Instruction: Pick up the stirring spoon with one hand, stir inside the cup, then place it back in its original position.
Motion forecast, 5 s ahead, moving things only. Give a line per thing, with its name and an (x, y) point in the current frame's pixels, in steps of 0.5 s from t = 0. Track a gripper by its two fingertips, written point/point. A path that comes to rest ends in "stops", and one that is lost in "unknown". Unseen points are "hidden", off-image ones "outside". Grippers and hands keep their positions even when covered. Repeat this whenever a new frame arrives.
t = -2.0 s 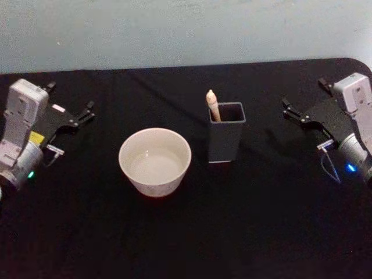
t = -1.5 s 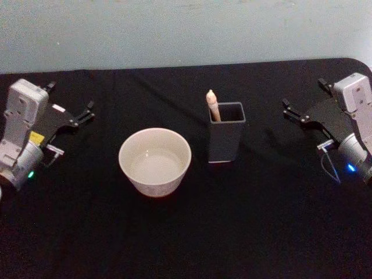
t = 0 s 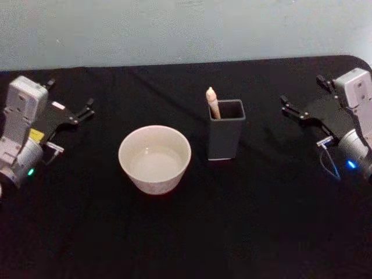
metal spoon with cream handle: (218, 118) (218, 118) (218, 118) (218, 118) (218, 118) (218, 118) (218, 120) (218, 120) (218, 119) (223, 102) (229, 72)
robot's right gripper: (284, 97)/(318, 78) (265, 91)/(298, 71) (231, 101)/(260, 79) (207, 107)/(234, 85) (197, 106)/(224, 85) (196, 106)/(223, 85) (198, 105)/(222, 86) (204, 99)/(216, 90) (207, 97)/(213, 93) (214, 81)/(220, 76) (225, 45)/(232, 40)

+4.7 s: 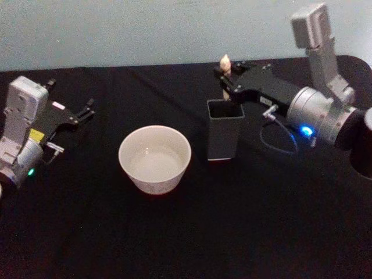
metal spoon with cream handle: (227, 91) (231, 60) (199, 60) (170, 94) (161, 121) (159, 129) (159, 131) (164, 133) (170, 137) (158, 143) (159, 140)
robot's right gripper: (218, 67)/(225, 62) (226, 31)/(234, 26) (196, 30)/(203, 26) (161, 70)/(167, 64) (153, 98)/(159, 92) (152, 104)/(158, 99) (151, 105)/(158, 100) (158, 108)/(164, 102) (165, 114)/(171, 108) (153, 125)/(159, 118) (139, 119)/(145, 113)

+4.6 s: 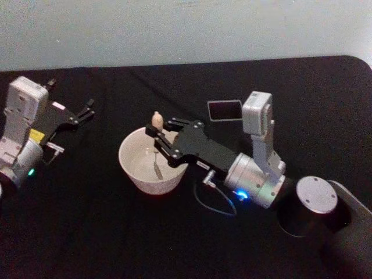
metal spoon with cream handle: (156, 145) (160, 138) (163, 132) (163, 133) (155, 146) (148, 134) (158, 125) (163, 131) (160, 144) (154, 151) (143, 141)
robot's right gripper: (149, 125)/(155, 118) (139, 116)/(145, 109) (152, 107)/(158, 101) (162, 112)/(168, 106) (148, 126)/(154, 119) (137, 115)/(143, 108) (151, 101)/(158, 96) (165, 102)/(172, 96) (163, 125)/(169, 118) (146, 133)/(152, 126) (134, 120)/(140, 113)

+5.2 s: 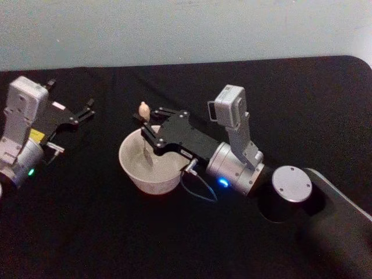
metal spoon with cream handle: (144, 134) (153, 129) (166, 104) (198, 67) (226, 66) (235, 81) (233, 92) (230, 103) (226, 116) (226, 117) (221, 117)
robot's right gripper: (137, 114)/(143, 108) (147, 111)/(153, 105) (161, 84)/(168, 78) (199, 38)/(207, 32) (228, 41)/(236, 35) (237, 55)/(245, 50) (233, 65)/(241, 60) (229, 76)/(237, 72) (223, 90)/(231, 86) (223, 91)/(230, 87) (215, 94)/(237, 82)

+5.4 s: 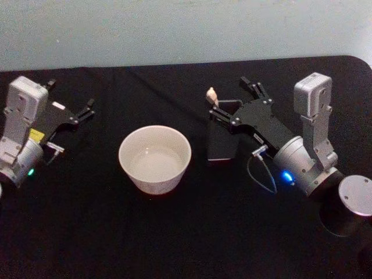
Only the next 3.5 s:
robot's right gripper: (209, 98)/(243, 79) (223, 70)/(259, 53) (253, 85)/(288, 71) (251, 114)/(284, 100) (251, 112)/(284, 98) stops

